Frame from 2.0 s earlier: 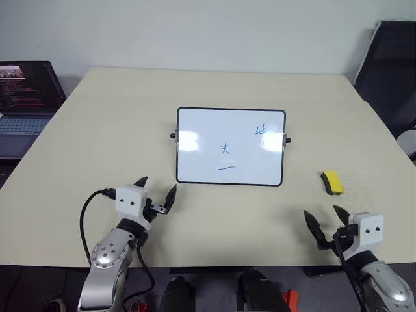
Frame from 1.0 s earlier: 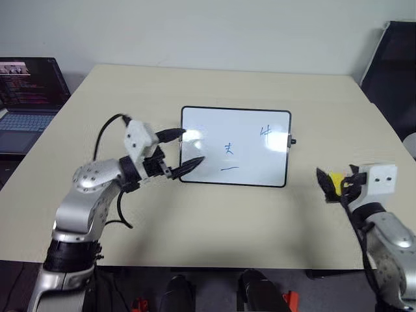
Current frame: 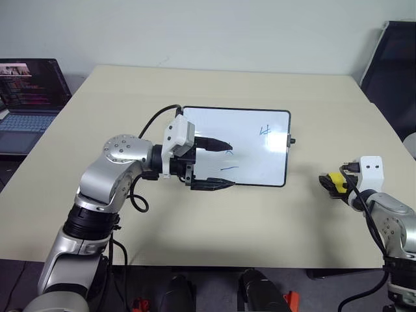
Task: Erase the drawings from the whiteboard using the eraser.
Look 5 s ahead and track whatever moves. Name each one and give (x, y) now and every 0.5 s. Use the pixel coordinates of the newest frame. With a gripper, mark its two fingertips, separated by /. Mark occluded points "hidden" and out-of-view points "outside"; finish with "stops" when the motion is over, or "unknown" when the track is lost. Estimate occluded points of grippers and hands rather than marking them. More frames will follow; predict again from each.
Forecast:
yellow and black eraser: (337, 184) (339, 183) (327, 174) (297, 153) (271, 129) (266, 134) (272, 137) (269, 143) (266, 140) (274, 147) (271, 161)
left gripper: (233, 148)/(235, 183) (212, 160)/(221, 189) (199, 160)/(215, 185) (196, 140)/(216, 162) (199, 136)/(218, 158) (202, 140)/(220, 163) (203, 141)/(221, 164) (203, 142)/(222, 165) (205, 143)/(223, 166) (173, 148)/(194, 166) (161, 150)/(182, 167)
right gripper: (319, 177)/(342, 174) (324, 176)/(344, 173) (315, 166)/(333, 166) (285, 148)/(303, 145) (260, 127)/(274, 122) (257, 135)/(269, 127) (262, 137)/(275, 130) (260, 144)/(272, 137) (257, 141)/(269, 133) (261, 144)/(277, 138) (255, 157)/(272, 151)

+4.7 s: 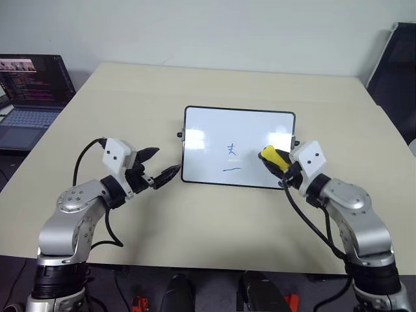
yellow and black eraser: (274, 159) (270, 163) (261, 162) (238, 145) (234, 154) (235, 156) (257, 155) (271, 170) (268, 186) (266, 190) (244, 175)
left gripper: (159, 149)/(181, 165) (162, 151)/(183, 168) (167, 153)/(187, 171) (177, 156)/(195, 176) (179, 160)/(196, 181) (179, 164)/(196, 185) (176, 164)/(192, 186) (167, 161)/(185, 182) (170, 164)/(187, 186) (169, 169)/(185, 192) (176, 172)/(190, 197)
right gripper: (258, 155)/(275, 149) (254, 159)/(270, 152) (247, 160)/(262, 152) (228, 147)/(240, 137) (225, 158)/(233, 146) (227, 161)/(233, 149) (246, 158)/(255, 146) (255, 168)/(270, 159) (252, 184)/(267, 175) (250, 189)/(264, 180) (232, 177)/(241, 165)

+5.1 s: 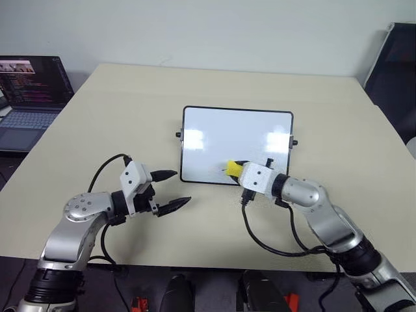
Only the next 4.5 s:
yellow and black eraser: (239, 171) (239, 172) (239, 172) (240, 170) (240, 169) (291, 166) (320, 173) (321, 180) stops
left gripper: (177, 172)/(191, 198) (180, 171)/(193, 196) (182, 171)/(194, 196) (183, 172)/(196, 197) (183, 173)/(197, 198) (195, 160)/(207, 188) (235, 154)/(240, 187) (243, 159)/(247, 189) (197, 163)/(212, 180) (150, 166)/(177, 171)
right gripper: (228, 174)/(235, 161) (230, 177)/(235, 163) (231, 177)/(235, 163) (231, 176)/(234, 162) (231, 175)/(234, 161) (280, 165)/(293, 158) (308, 168)/(325, 165) (311, 176)/(330, 173) (311, 181)/(335, 181) (311, 186)/(341, 189)

